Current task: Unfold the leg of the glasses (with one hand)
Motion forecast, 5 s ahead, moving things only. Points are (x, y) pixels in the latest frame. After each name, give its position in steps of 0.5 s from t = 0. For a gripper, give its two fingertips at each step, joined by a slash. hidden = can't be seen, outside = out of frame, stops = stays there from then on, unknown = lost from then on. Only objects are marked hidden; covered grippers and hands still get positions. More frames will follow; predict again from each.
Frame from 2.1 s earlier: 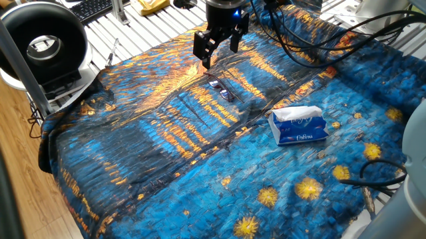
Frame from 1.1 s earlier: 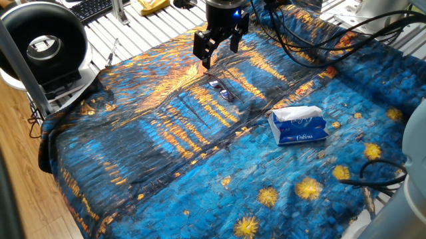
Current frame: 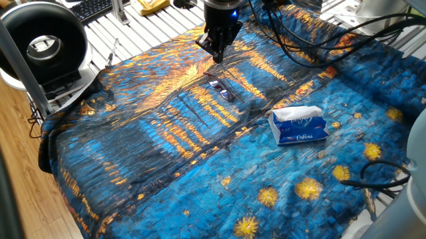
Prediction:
gripper: (217, 61)/(217, 60) (217, 63)/(217, 63) (220, 67)/(220, 67) (223, 70)/(223, 70) (223, 74)/(224, 74) (221, 77)/(221, 77) (223, 80)/(224, 80) (225, 82)/(225, 82) (224, 83)/(225, 83) (224, 83)/(224, 82) (234, 85)/(234, 85)

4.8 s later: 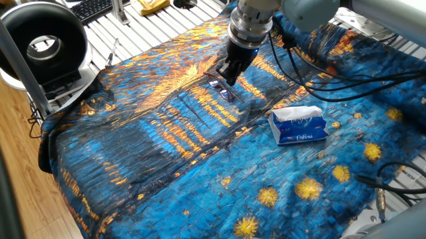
gripper: (229, 83)/(229, 83) (237, 86)/(237, 86) (239, 84)/(239, 84) (238, 81)/(238, 81) (233, 81)/(236, 79) (228, 83)/(232, 80) (227, 84)/(231, 81) (227, 85)/(230, 81) (224, 84)/(227, 81) (221, 84)/(225, 80) (219, 83)/(222, 79)

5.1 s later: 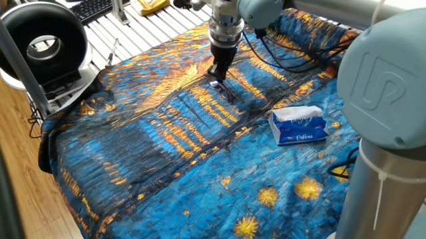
gripper: (218, 82)/(221, 78) (215, 81)/(218, 77) (212, 81)/(216, 76) (211, 80)/(215, 75) (210, 78)/(214, 74) (210, 77)/(212, 74) (211, 76)/(213, 74) (214, 74)/(215, 73) (217, 71)/(218, 70) (216, 75)/(222, 69) (218, 79)/(224, 71)

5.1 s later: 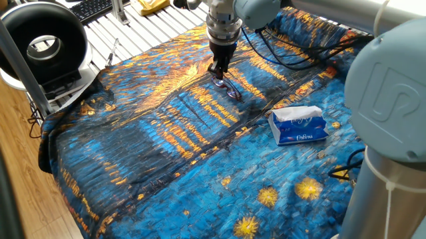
dark red-framed glasses: (227, 86) (227, 86) (227, 86) (227, 87) (228, 87) (230, 85) (233, 83) (237, 81) (239, 82) (238, 84) (236, 86)
gripper: (218, 79)/(223, 71) (217, 79)/(221, 73) (217, 78)/(220, 73) (216, 76)/(218, 73) (216, 74)/(217, 73) (219, 72)/(219, 72) (223, 69)/(223, 68) (228, 66)/(228, 66) (231, 67)/(231, 67) (225, 69)/(225, 69) (218, 72)/(218, 71)

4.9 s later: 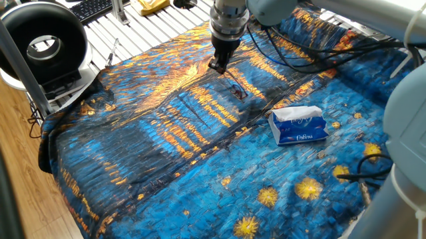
dark red-framed glasses: (236, 86) (236, 86) (240, 86) (243, 81) (238, 78) (232, 74) (225, 73) (221, 73) (217, 73) (216, 75) (215, 83)
gripper: (220, 72)/(220, 72) (218, 72)/(219, 71) (226, 65)/(226, 65) (230, 59)/(230, 59) (224, 52)/(224, 51) (214, 47)/(214, 47) (204, 46)/(205, 46) (200, 47)/(200, 46) (197, 46)/(197, 46) stops

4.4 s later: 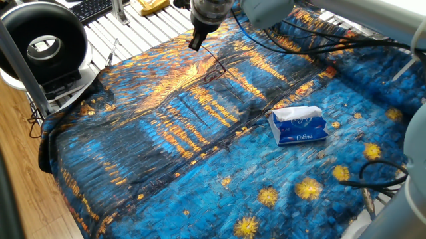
dark red-framed glasses: (216, 73) (215, 82) (215, 90) (214, 97) (215, 95) (215, 94) (215, 96) (216, 98) stops
gripper: (196, 47)/(196, 46) (196, 48)/(196, 48) (195, 52)/(197, 49) (196, 56)/(199, 50) (198, 58)/(201, 52) (201, 65)/(205, 59) (206, 80)/(211, 74) (213, 87)/(219, 81) (224, 85)/(229, 80) (232, 82)/(236, 78) (228, 81)/(228, 80)

